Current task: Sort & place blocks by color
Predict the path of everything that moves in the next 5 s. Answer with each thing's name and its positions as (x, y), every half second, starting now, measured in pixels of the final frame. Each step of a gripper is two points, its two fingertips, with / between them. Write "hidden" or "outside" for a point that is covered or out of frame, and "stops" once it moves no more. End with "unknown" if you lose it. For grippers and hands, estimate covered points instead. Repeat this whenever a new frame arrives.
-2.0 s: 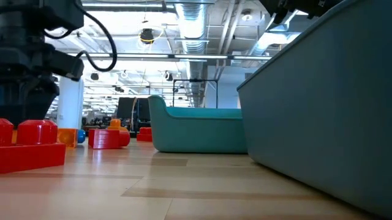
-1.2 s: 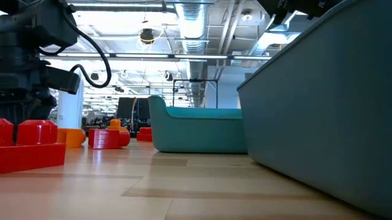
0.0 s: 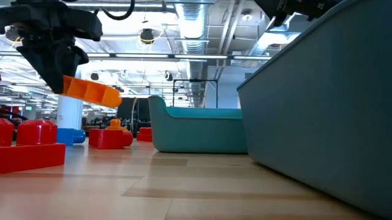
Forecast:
long orange block: (90, 92) (105, 80) (114, 76) (125, 80) (165, 72) (191, 89) hidden hidden hidden hidden hidden
robot's left gripper: (66, 93)/(63, 92) (85, 82)/(83, 82) (127, 76)/(127, 76) (132, 75)/(132, 75) (162, 66)/(162, 66) (184, 90)/(184, 90) (185, 89)/(188, 87) (161, 54)/(164, 50) (140, 51)/(142, 45) (140, 45)/(142, 40) (141, 42)/(142, 37)
robot's right gripper: outside outside outside outside outside outside outside outside outside/(247, 17) (245, 48)/(259, 56) (266, 93)/(287, 97)

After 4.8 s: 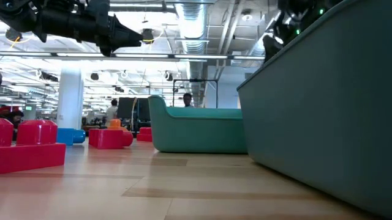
robot's left gripper: (141, 43)/(142, 38) (142, 42)/(142, 36) (141, 43)/(142, 38) (141, 43)/(142, 38) (142, 43)/(142, 37) (142, 43)/(142, 37) (142, 43)/(142, 37) (142, 39)/(140, 30) (136, 27)/(132, 15) (132, 24)/(127, 11) (132, 24)/(127, 12)
robot's right gripper: (261, 77)/(279, 82) (272, 117)/(294, 118) (284, 135)/(306, 132) (277, 139)/(300, 139) (276, 142)/(299, 141) (283, 146)/(293, 145) (276, 103)/(281, 106) (290, 21)/(287, 36) (308, 30)/(298, 65) outside/(272, 40) outside

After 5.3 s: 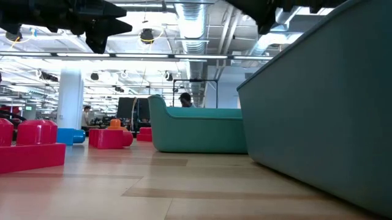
rounded orange block: (116, 130) (116, 130) (116, 130) (116, 130) (116, 130) (116, 130) (116, 130) (116, 130) (121, 132) (127, 105) (141, 58)
robot's left gripper: (131, 26)/(126, 14) (130, 34)/(126, 22) (127, 55)/(127, 47) (119, 73)/(122, 68) (121, 73)/(128, 67) (119, 99)/(129, 97) (111, 121)/(128, 119) (113, 136)/(130, 136) (120, 138)/(126, 139) (123, 111)/(128, 111) (148, 51)/(150, 47)
robot's right gripper: outside/(221, 1) outside/(221, 9) outside/(222, 9) outside/(221, 11) outside outside outside outside/(226, 0) outside/(226, 1) outside/(225, 6) outside/(226, 8)

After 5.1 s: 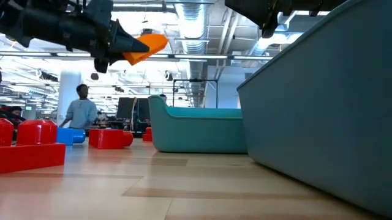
rounded orange block: (145, 48) (148, 45) (167, 47) (200, 79) hidden hidden hidden hidden hidden hidden hidden
robot's left gripper: (146, 55)/(148, 50) (148, 50)/(150, 44) (167, 51)/(169, 47) (203, 88)/(207, 84) (201, 94)/(209, 88) (185, 38)/(191, 27) (140, 35)/(141, 24) (139, 36)/(140, 26) (139, 36)/(140, 26) (140, 34)/(140, 23) (140, 34)/(140, 23)
robot's right gripper: outside/(225, 8) outside/(226, 3) outside outside outside outside outside outside/(221, 25) outside/(182, 18) (234, 6)/(235, 29) (259, 35)/(268, 51)

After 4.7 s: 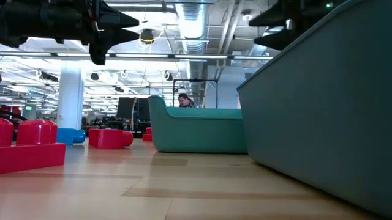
robot's left gripper: (140, 34)/(140, 23) (140, 34)/(140, 23) (139, 34)/(140, 23) (139, 35)/(140, 25) (139, 40)/(140, 31) (140, 42)/(140, 33) (139, 45)/(140, 36) stops
robot's right gripper: (249, 27)/(254, 45) (268, 54)/(280, 66) (277, 88)/(292, 96) (277, 113)/(293, 117) (275, 116)/(285, 116) (285, 125)/(286, 118) (300, 127)/(298, 122) (297, 142)/(296, 138) (300, 136)/(299, 134) (278, 85)/(277, 87) (242, 61)/(239, 66)

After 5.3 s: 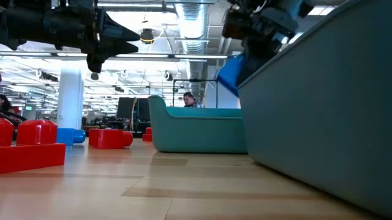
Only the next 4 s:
blue block: (236, 75) (228, 111) hidden hidden hidden hidden hidden hidden hidden
robot's left gripper: (139, 48)/(140, 39) (138, 49)/(140, 40) (138, 51)/(140, 42) (139, 51)/(140, 42) (138, 53)/(140, 44) (137, 53)/(140, 45) (142, 35)/(142, 25) (140, 53)/(140, 45) (136, 59)/(135, 51)
robot's right gripper: (238, 92)/(235, 96) (229, 91)/(228, 101) (213, 12)/(209, 38) outside/(228, 12) outside/(253, 10) (251, 6)/(246, 30) (252, 4)/(246, 29) (253, 0)/(246, 27) (252, 5)/(247, 32)

